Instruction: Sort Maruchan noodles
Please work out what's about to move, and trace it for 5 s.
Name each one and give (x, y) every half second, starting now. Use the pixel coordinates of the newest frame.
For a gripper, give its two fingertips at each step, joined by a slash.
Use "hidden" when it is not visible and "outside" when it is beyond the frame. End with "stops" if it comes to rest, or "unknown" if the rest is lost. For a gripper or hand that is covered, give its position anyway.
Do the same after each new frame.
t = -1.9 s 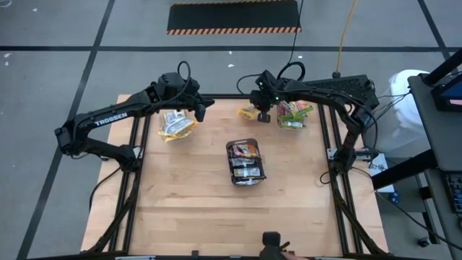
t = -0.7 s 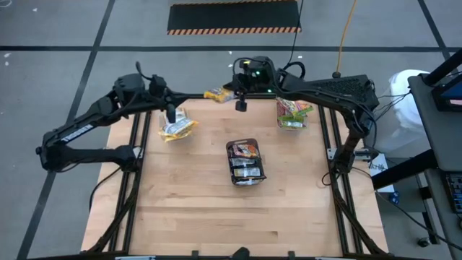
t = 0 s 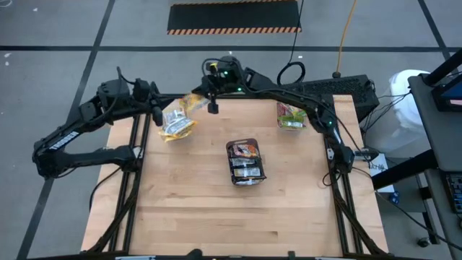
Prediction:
yellow noodle packet: (194, 103) (209, 111) (220, 118) stops
robot's left gripper: (175, 98)/(175, 99) (169, 97)/(170, 98) (178, 100)/(178, 100) (196, 105)/(196, 105) (209, 109)/(210, 111) (216, 115)/(218, 117) (215, 121)/(217, 122) (227, 125)/(229, 125) (222, 127)/(224, 127) (235, 121)/(237, 122) (226, 120)/(228, 120)
robot's right gripper: (193, 92)/(193, 92) (187, 98)/(187, 98) (197, 89)/(197, 89) (227, 61)/(227, 60) (256, 42)/(256, 42) (266, 43)/(266, 43) stops

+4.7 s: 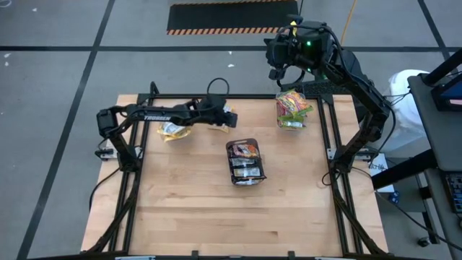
yellow noodle packet: (220, 118) (220, 118) (220, 118) (220, 118) (220, 118) (220, 118) (221, 118) (222, 117) (222, 114) (216, 111) (210, 115)
robot's left gripper: (236, 119)/(238, 119) (220, 120)/(222, 120) (218, 116)/(220, 116) (219, 117)/(220, 117) (213, 117)/(216, 117) (213, 122)/(217, 123) (214, 123)/(218, 123) (217, 122)/(217, 122) (218, 114)/(218, 114) (215, 103)/(215, 103) (208, 95)/(208, 95)

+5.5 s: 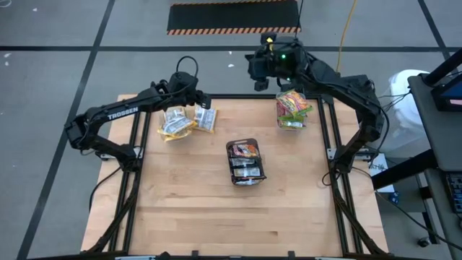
yellow noodle packet: (205, 119) (205, 119) (205, 119) (205, 119) (205, 119) (205, 119) (205, 120) (206, 119) (208, 114) (208, 105) (198, 99)
robot's left gripper: (208, 95)/(208, 95) (209, 101)/(211, 102) (200, 108)/(204, 108) (206, 116)/(210, 117) (200, 113)/(203, 113) (199, 114)/(202, 115) (201, 117)/(205, 117) (203, 118)/(206, 118) (206, 115)/(206, 115) (207, 104)/(207, 104) (197, 95)/(197, 95)
robot's right gripper: (248, 56)/(248, 56) (245, 56)/(245, 56) (248, 50)/(248, 50) (253, 47)/(253, 47) stops

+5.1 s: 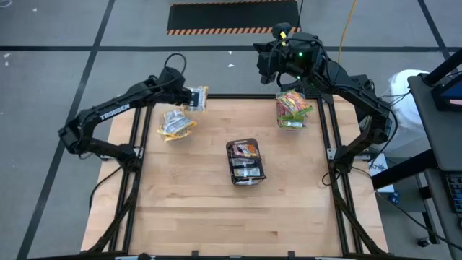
yellow noodle packet: (196, 98) (180, 110) (175, 116) stops
robot's left gripper: (194, 97)/(194, 97) (178, 108)/(178, 108) (170, 116)/(170, 116) (170, 114)/(170, 114) (174, 109)/(175, 109) (176, 110)/(178, 110) (166, 94)/(168, 96) (150, 96)/(152, 98) (158, 116)/(159, 118) (174, 133)/(175, 135) (193, 148)/(194, 149)
robot's right gripper: (255, 45)/(255, 45) (255, 44)/(255, 44) (254, 42)/(254, 42) (254, 42)/(254, 42) (254, 42)/(254, 42) (261, 34)/(261, 34) (289, 31)/(289, 31) (312, 46)/(312, 46) (291, 95)/(291, 95) (284, 121)/(284, 121) (277, 127)/(277, 127)

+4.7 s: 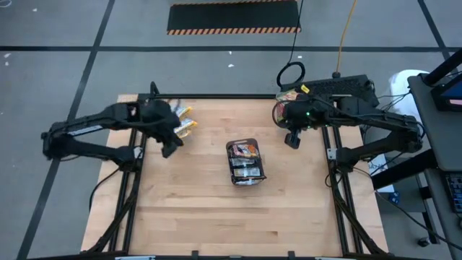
robot's left gripper: (182, 142)/(183, 145) (203, 148)/(203, 148) (217, 163)/(217, 163) (223, 170)/(223, 170) (228, 168)/(228, 169) (228, 165)/(228, 165) (227, 165)/(228, 165) (222, 160)/(223, 160) (185, 148)/(185, 148) (167, 147)/(167, 147) (153, 142)/(153, 142)
robot's right gripper: (279, 123)/(279, 123) (277, 134)/(277, 134) (277, 144)/(277, 144) (273, 154)/(273, 154) (270, 158)/(270, 158) (259, 166)/(259, 166) (253, 168)/(253, 168) (253, 166)/(253, 166) (257, 150)/(257, 150) (266, 132)/(266, 132) (274, 124)/(274, 124)

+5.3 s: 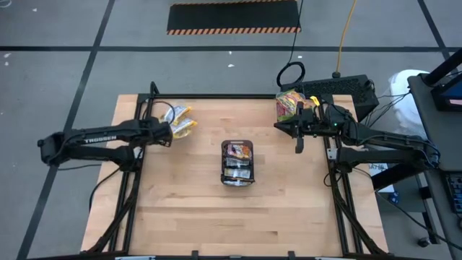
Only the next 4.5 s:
yellow noodle packet: (175, 115) (182, 113) (186, 112) stops
clear container of yellow packets: (176, 126) (182, 121) stops
robot's left gripper: (155, 137)/(155, 137) (162, 122)/(162, 122) (168, 120)/(169, 120) (155, 115)/(155, 115) (149, 119)/(149, 120) (140, 123)/(140, 124) (140, 128)/(140, 128) (155, 129)/(155, 129) (175, 135)/(175, 136) (181, 142)/(181, 142)
robot's right gripper: (274, 124)/(274, 124) (274, 124)/(274, 124) (275, 119)/(275, 119) (287, 114)/(287, 114) (296, 121)/(296, 121) (312, 122)/(312, 122) (320, 127)/(320, 127) (313, 128)/(313, 128) (296, 132)/(296, 132) (294, 135)/(294, 135)

